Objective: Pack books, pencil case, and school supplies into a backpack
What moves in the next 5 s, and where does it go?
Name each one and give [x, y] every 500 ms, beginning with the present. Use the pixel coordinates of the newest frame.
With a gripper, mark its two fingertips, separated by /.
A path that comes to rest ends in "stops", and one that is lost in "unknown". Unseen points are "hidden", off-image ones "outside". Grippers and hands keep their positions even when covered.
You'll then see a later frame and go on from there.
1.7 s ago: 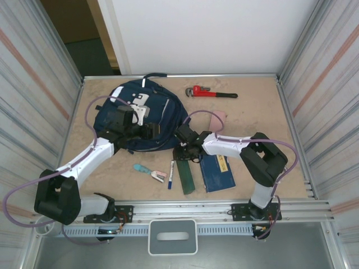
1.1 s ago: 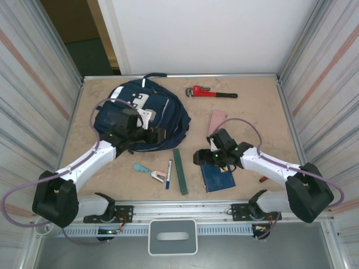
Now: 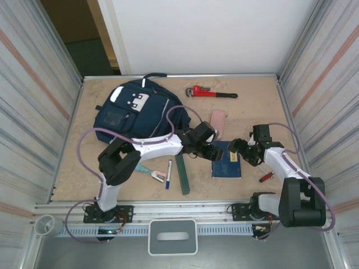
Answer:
navy blue backpack: [142, 115] [142, 115] [142, 115] [142, 115] [142, 115] [142, 115] [142, 115] [142, 115] [146, 114] [150, 113] [151, 114]
blue book with yellow label: [226, 159] [224, 159] [222, 146] [216, 127] [200, 117] [199, 115] [207, 119] [218, 124] [205, 124] [176, 109] hidden
left gripper: [223, 152]/[220, 160] [219, 153]/[217, 160] [214, 141]/[211, 145] [206, 123]/[203, 124] [195, 115]/[192, 116] [190, 112]/[187, 113] [182, 115]/[179, 118] [173, 120]/[170, 124] [153, 94]/[152, 98] [154, 90]/[152, 93] [158, 91]/[156, 93]
right gripper: [231, 143]/[229, 150] [232, 152]/[230, 158] [231, 145]/[230, 150] [226, 129]/[228, 131] [213, 116]/[215, 118] [206, 113]/[208, 114] [213, 116]/[215, 118] [223, 120]/[224, 123] [211, 121]/[213, 124] [178, 107]/[179, 110] [170, 110]/[171, 114]

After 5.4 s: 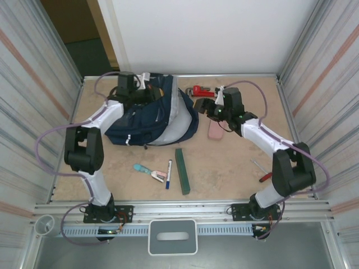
navy blue backpack: [152, 113] [154, 113] [154, 111] [156, 109] [157, 108] [159, 107] [160, 107] [160, 108] [160, 108] [160, 109] [159, 110]
left gripper: [164, 92]/[163, 95] [166, 93]/[167, 100] [157, 121]/[156, 127] [152, 137]/[149, 141] [153, 134]/[151, 138] [155, 131]/[153, 134] [156, 130]/[154, 133] [156, 130]/[155, 133] [157, 130]/[155, 133] [157, 131]/[155, 134] [158, 134]/[157, 137]
right gripper: [195, 101]/[194, 109] [194, 124]/[192, 133] [195, 116]/[194, 124] [192, 113]/[192, 121] [184, 120]/[185, 128] [176, 126]/[178, 135] [170, 130]/[173, 138] [166, 130]/[170, 137] [168, 128]/[170, 133] [176, 126]/[178, 130] [184, 126]/[185, 130]

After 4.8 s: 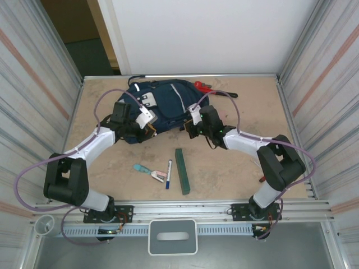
navy blue backpack: [160, 109] [157, 112] [155, 113] [151, 110] [149, 113] [145, 113] [144, 115] [143, 117] [142, 118] [144, 120] [143, 122]
left gripper: [156, 132]/[154, 135] [162, 137]/[160, 140] [172, 137]/[170, 140] [158, 132]/[156, 134] [172, 136]/[169, 139] [164, 131]/[163, 134] [161, 128]/[159, 131] [161, 127]/[159, 131] [160, 126]/[158, 130] [160, 120]/[163, 128] [170, 118]/[174, 126]
right gripper: [184, 124]/[186, 128] [183, 128]/[185, 133] [179, 127]/[180, 132] [191, 123]/[191, 128] [181, 123]/[182, 128] [185, 120]/[186, 125] [186, 118]/[186, 122] [184, 117]/[184, 121] [182, 115]/[183, 119] stops

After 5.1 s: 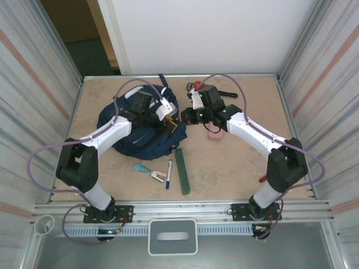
navy blue backpack: [142, 122] [143, 127] [143, 126] [144, 126] [144, 126] [146, 124] [155, 115] [160, 109] stops
left gripper: [172, 118]/[177, 126] [166, 127]/[164, 130] [165, 127]/[163, 130] [164, 126]/[162, 129] [164, 126]/[162, 129] [162, 124]/[160, 127] [154, 115]/[152, 118] [149, 112]/[148, 116] [150, 115]/[149, 121] [150, 118]/[150, 126] [159, 123]/[158, 129]
right gripper: [179, 115]/[181, 119] [181, 113]/[182, 117] [184, 107]/[184, 113] [186, 102]/[186, 109] [182, 100]/[182, 106] [184, 101]/[184, 105] [189, 103]/[189, 107] [186, 106]/[187, 111] [180, 108]/[180, 115] [174, 110]/[174, 119] [176, 117]/[176, 124]

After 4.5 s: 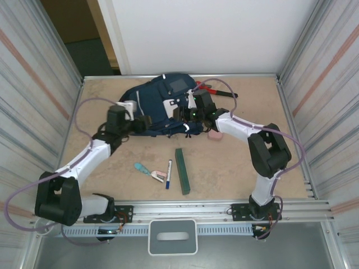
left gripper: [150, 118]/[150, 126] [159, 123]/[158, 129] [167, 128]/[165, 132] [173, 130]/[170, 134] [172, 129]/[170, 133] [171, 127]/[169, 131] [175, 128]/[172, 133] [177, 131]/[174, 134] [172, 127]/[169, 131] [169, 127]/[167, 131] [165, 127]/[164, 132]
right gripper: [174, 110]/[174, 119] [176, 117]/[176, 124] [178, 124]/[178, 130] [180, 128]/[180, 133] stops

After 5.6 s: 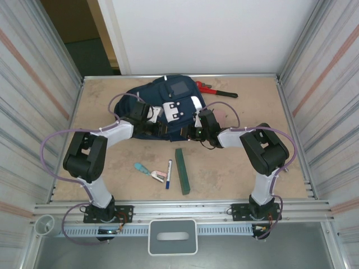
left gripper: [167, 127]/[166, 133] [171, 128]/[169, 134] [173, 128]/[171, 133] [170, 130]/[168, 134] [167, 128]/[165, 132] [163, 126]/[162, 131] [160, 125]/[159, 130] [160, 126]/[159, 131] [159, 128]/[157, 132] [150, 131]/[148, 134] [149, 132]/[147, 135]
right gripper: [181, 129]/[181, 134] [181, 129]/[181, 134] [181, 129]/[181, 134] [181, 129]/[181, 134] [181, 129]/[181, 134] [181, 129]/[181, 134] [180, 129]/[180, 133] [180, 124]/[179, 129] [179, 120]/[178, 125] [181, 115]/[180, 119] [179, 104]/[178, 109]

